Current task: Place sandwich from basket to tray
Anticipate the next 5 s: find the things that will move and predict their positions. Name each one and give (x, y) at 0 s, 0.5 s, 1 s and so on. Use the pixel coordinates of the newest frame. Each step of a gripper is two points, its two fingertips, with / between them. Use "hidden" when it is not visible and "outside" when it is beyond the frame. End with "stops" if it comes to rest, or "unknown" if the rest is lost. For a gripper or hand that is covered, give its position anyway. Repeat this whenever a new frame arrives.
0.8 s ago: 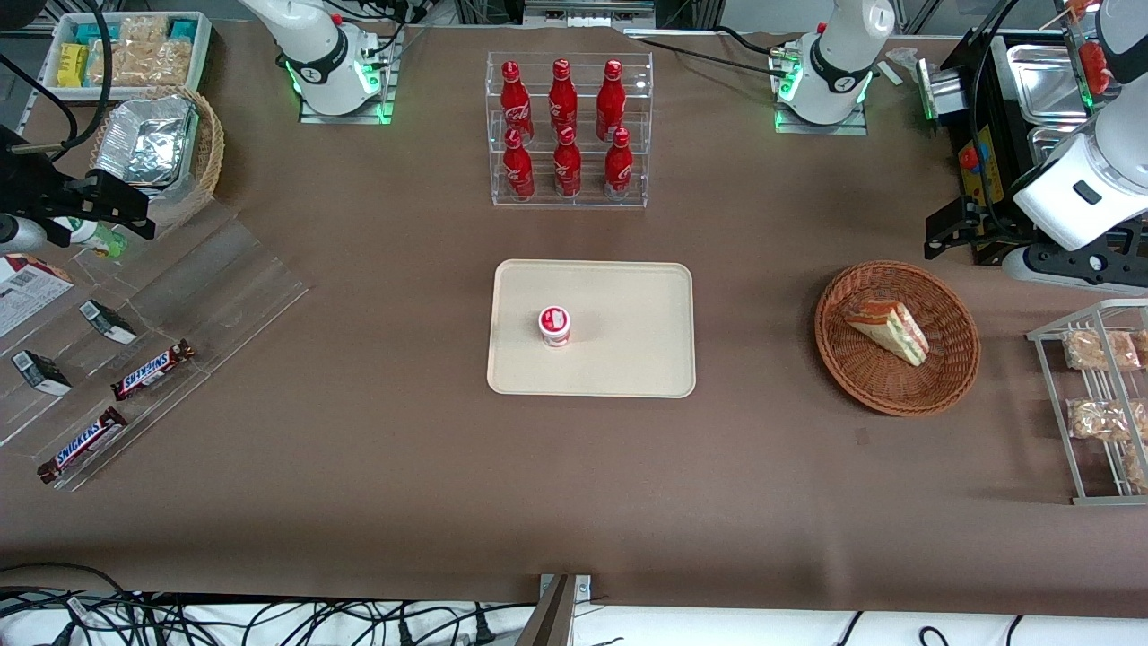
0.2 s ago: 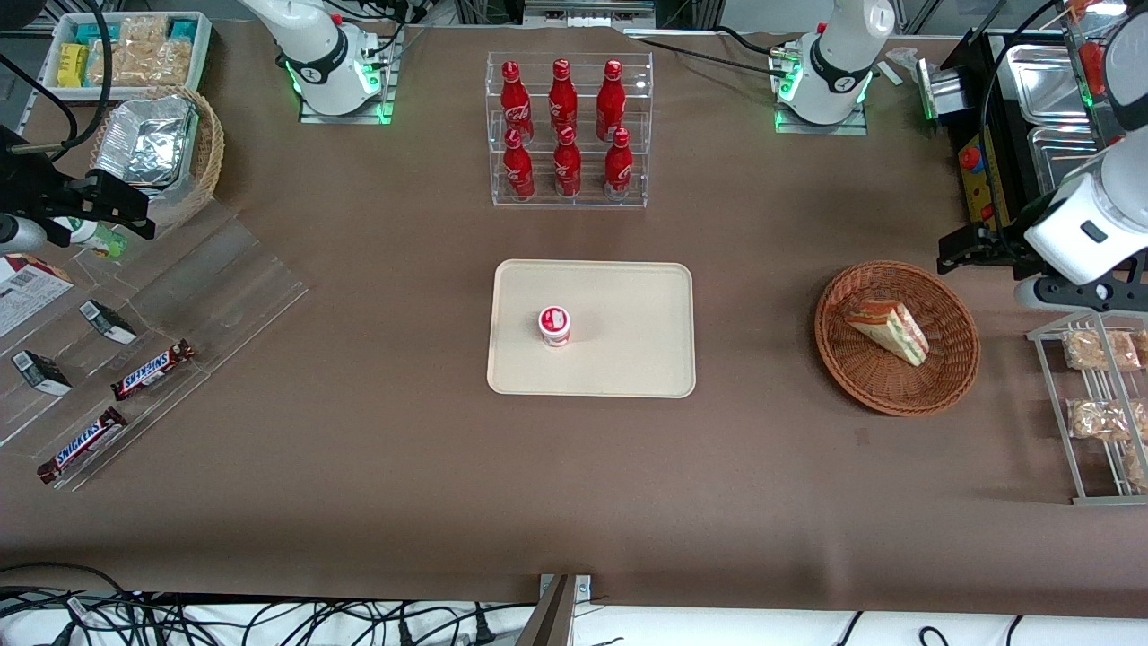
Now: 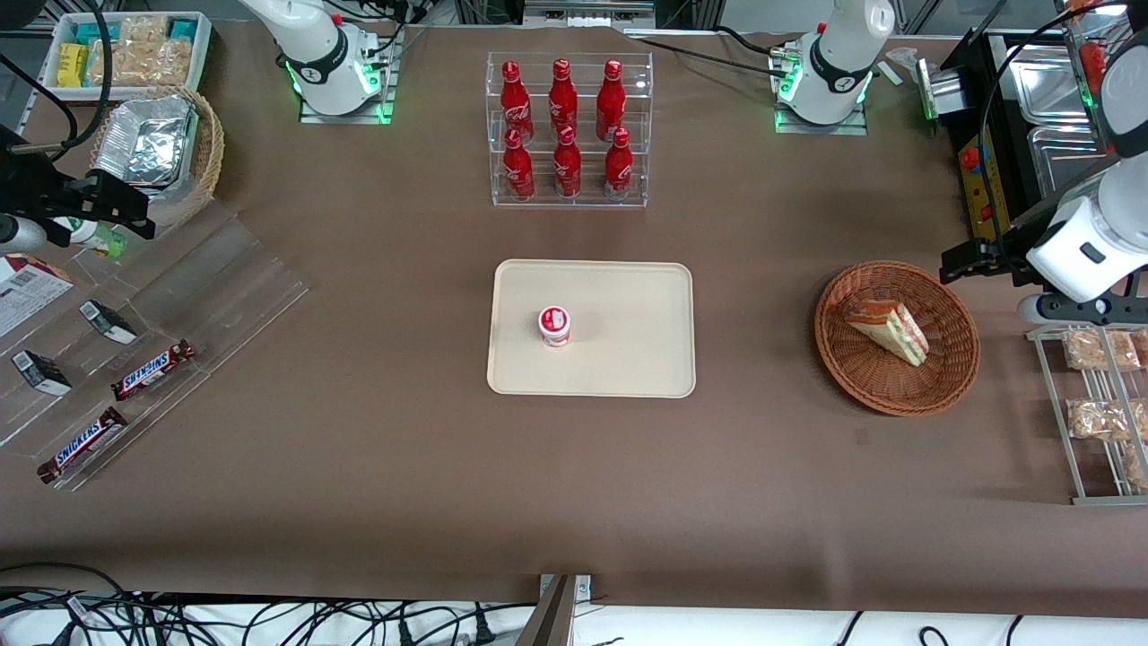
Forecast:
wrapped triangular sandwich: (892, 330) (892, 330) (892, 330) (892, 330) (892, 330) (892, 330) (892, 330) (897, 332) (915, 332) (889, 335) (807, 323)
gripper: (945, 277)/(1012, 280) (931, 299)/(989, 289) (905, 320)/(951, 296) (889, 329)/(924, 298) (880, 336)/(910, 302) (872, 336)/(900, 302) (872, 333)/(895, 305) (881, 329)/(892, 316) (903, 322)/(910, 314) (881, 321)/(890, 314) (796, 302)/(807, 297)

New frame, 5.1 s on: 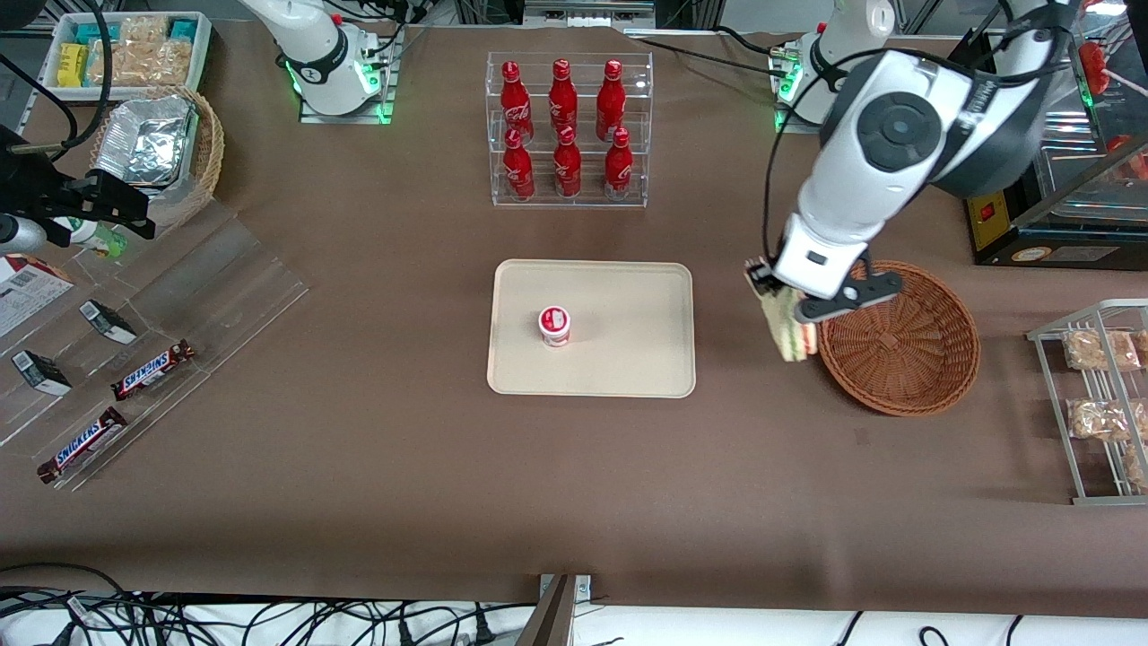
wrapped triangular sandwich: (784, 319) (726, 304) (700, 309) (677, 314) (654, 319) (647, 317) stops
gripper: (772, 292)/(782, 289) (720, 265)/(730, 266) (690, 261)/(700, 262) (662, 283)/(672, 284) (651, 297)/(660, 298) (639, 299)/(650, 300) (628, 298)/(661, 300) (632, 318)/(683, 315) (688, 344)/(741, 326) (775, 346)/(830, 319) (851, 315)/(913, 294)

